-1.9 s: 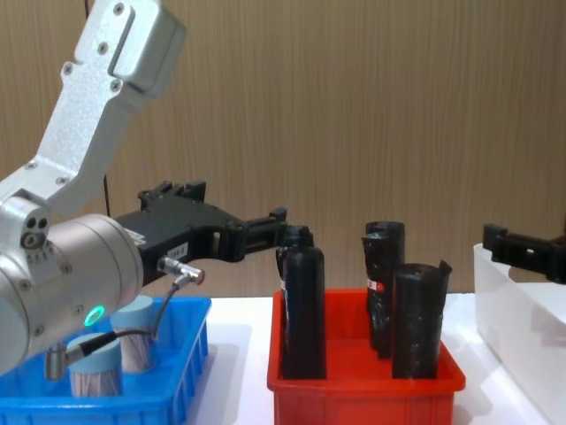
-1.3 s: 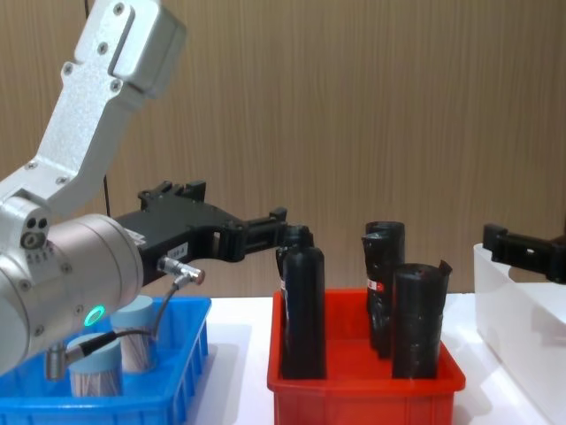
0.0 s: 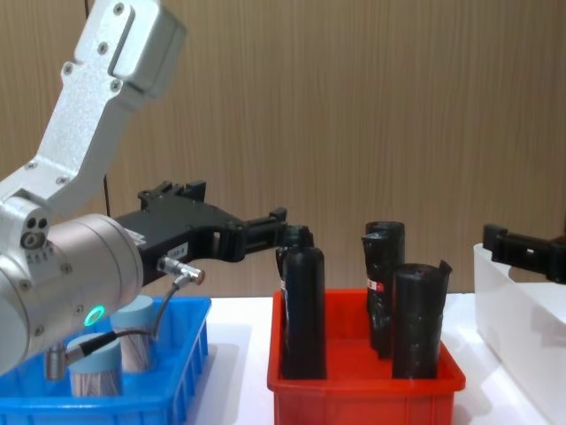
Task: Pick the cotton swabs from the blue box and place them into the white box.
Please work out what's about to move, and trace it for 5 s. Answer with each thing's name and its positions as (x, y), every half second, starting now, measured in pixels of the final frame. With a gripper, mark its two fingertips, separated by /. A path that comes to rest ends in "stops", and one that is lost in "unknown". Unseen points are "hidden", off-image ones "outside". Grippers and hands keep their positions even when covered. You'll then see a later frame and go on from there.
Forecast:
left gripper: (282, 227)/(199, 197) (282, 227)/(199, 197) (271, 228)/(189, 199) (242, 243)/(159, 218) (212, 259)/(128, 247) (168, 278)/(84, 274) (126, 297)/(41, 298) (108, 310)/(22, 312) (129, 316)/(51, 318) (149, 328)/(77, 328) (146, 333)/(74, 332)

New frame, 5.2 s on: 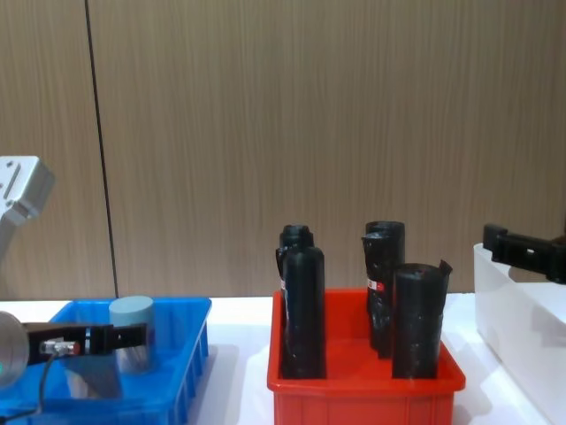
clear swab jar with blue lid: (92, 373) (101, 372) (101, 372) (101, 372) (101, 369) (111, 341) (164, 269) (220, 203) (273, 166) (311, 160) (340, 160)
left gripper: (142, 335)/(71, 333) (135, 325)/(64, 323) (134, 325)/(64, 323) (139, 337)/(78, 336) (134, 338)/(99, 335) (141, 308)/(108, 304) (191, 236)/(162, 233) (244, 169)/(217, 168) (297, 127)/(269, 129) (335, 117)/(306, 121) (364, 116)/(334, 121)

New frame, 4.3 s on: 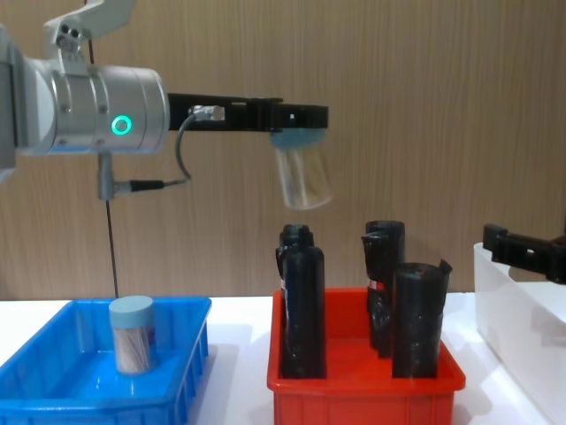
clear swab jar with blue lid: (300, 159) (328, 160) (357, 161) (380, 161) (382, 161) (384, 160) (384, 160) (384, 160) (383, 160) (382, 160) (379, 177)
left gripper: (324, 117)/(295, 120) (352, 117)/(323, 121) (381, 116)/(350, 121) (405, 116)/(373, 121) (406, 115)/(374, 121) (408, 115)/(376, 120) (408, 115)/(376, 120) (408, 115)/(376, 120) (407, 116)/(376, 120) (407, 116)/(376, 120) (411, 114)/(364, 122)
right gripper: (488, 239)/(564, 226) (485, 239)/(564, 225) (482, 239)/(562, 225) (474, 235)/(553, 221) (443, 212)/(514, 203) (413, 193)/(478, 188) (393, 187)/(455, 181) (376, 184)/(432, 177) (365, 184)/(410, 178) (354, 184)/(389, 179) (350, 181)/(378, 177)

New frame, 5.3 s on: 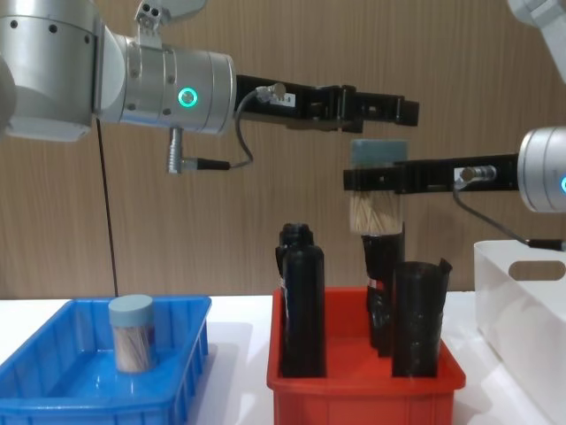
clear swab jar with blue lid: (378, 187) (402, 184) (459, 180) (526, 190) (564, 213) hidden hidden hidden hidden hidden hidden
right gripper: (348, 180)/(371, 176) (372, 177)/(395, 174) (430, 174)/(450, 171) (501, 184)/(519, 181) (549, 207)/(564, 204) outside outside outside outside outside outside

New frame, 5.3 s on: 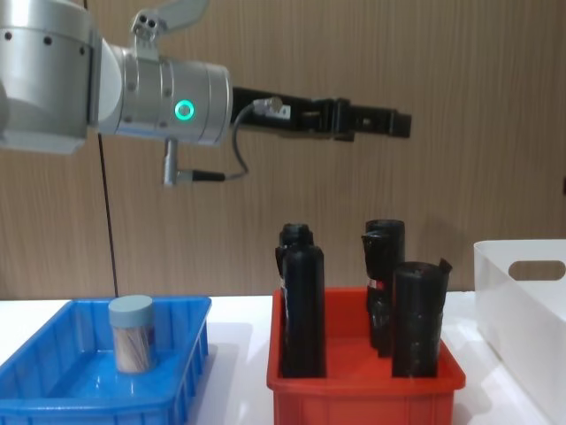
left gripper: (407, 126)/(349, 132) (373, 172)/(317, 171) (341, 203)/(277, 186) (314, 219)/(241, 194) (290, 226)/(209, 197) (283, 227)/(200, 197) stops
right gripper: (564, 186)/(564, 182) (543, 208)/(564, 199) (516, 227)/(564, 215) (496, 236)/(564, 223) (488, 239)/(564, 226) (488, 239)/(564, 226) (487, 240)/(564, 226) (468, 251)/(544, 236) (436, 264)/(503, 251) (417, 280)/(468, 267) (395, 288)/(444, 274)

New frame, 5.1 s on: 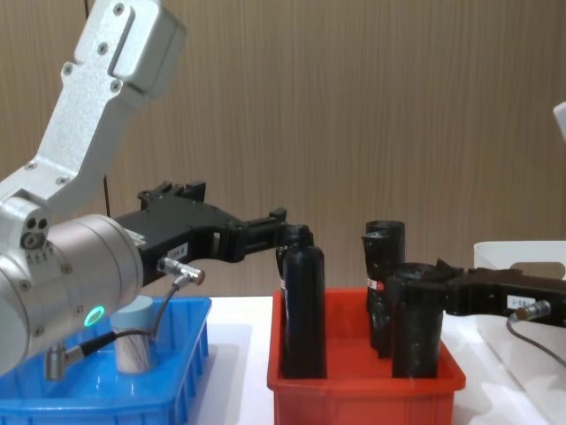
black garbage bag roll: (417, 342) (415, 331) (414, 321) (413, 311) (430, 229) (476, 173) (526, 172) (564, 195) (564, 257) (564, 332) hidden
right gripper: (390, 290)/(440, 275) (389, 276)/(433, 263) (388, 262)/(426, 251) (387, 249)/(419, 238) (406, 163)/(439, 155) (453, 108)/(486, 101) (504, 109)/(533, 103) (546, 135)/(564, 128) (552, 158)/(564, 151) (555, 160)/(564, 153) (557, 160)/(564, 153)

